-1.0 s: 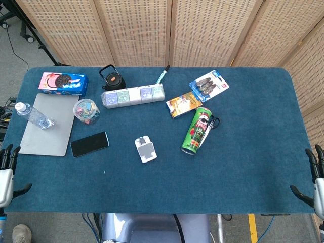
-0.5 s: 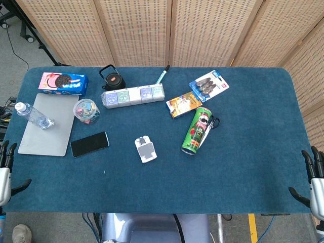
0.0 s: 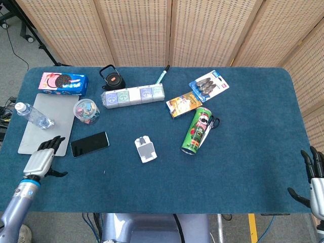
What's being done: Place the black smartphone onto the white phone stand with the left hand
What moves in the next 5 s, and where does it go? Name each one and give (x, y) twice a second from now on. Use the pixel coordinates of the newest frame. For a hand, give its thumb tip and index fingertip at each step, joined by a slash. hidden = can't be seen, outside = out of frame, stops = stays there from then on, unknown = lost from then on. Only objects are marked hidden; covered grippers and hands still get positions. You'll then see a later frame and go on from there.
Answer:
black smartphone: (90, 144) (90, 144) (90, 144) (90, 146) (94, 147) (98, 143) (116, 131) (130, 135) (136, 138) (142, 141) (145, 143)
left hand: (67, 173)/(65, 138) (90, 158)/(88, 128) (93, 157)/(91, 130) (95, 157)/(93, 136) (98, 157)/(98, 136) (102, 154)/(103, 132) (112, 142)/(122, 124) (123, 140)/(136, 124) (128, 142)/(143, 126) (133, 146)/(149, 131) (135, 149)/(152, 133)

